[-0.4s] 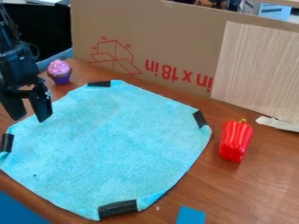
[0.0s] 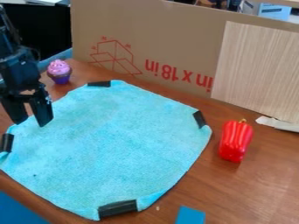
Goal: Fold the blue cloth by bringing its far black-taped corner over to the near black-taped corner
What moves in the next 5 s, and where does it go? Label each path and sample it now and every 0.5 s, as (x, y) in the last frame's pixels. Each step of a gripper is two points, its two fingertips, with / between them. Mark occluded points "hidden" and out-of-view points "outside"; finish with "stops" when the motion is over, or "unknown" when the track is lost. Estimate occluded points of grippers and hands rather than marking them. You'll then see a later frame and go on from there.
blue cloth with black-taped corners: (104, 145) (104, 145) (104, 145) (104, 145) (104, 145) (104, 145) (104, 145) (104, 142) (104, 140) (105, 142) (104, 155)
black robot gripper: (20, 123)/(44, 125) (35, 104)/(55, 108) (50, 85)/(65, 91) (65, 71)/(75, 78) (74, 75)/(82, 81) (84, 80)/(90, 85) (94, 85)/(97, 88) (92, 85)/(95, 88) (89, 86)/(92, 88) (86, 94)/(89, 97) (94, 138)/(97, 142)

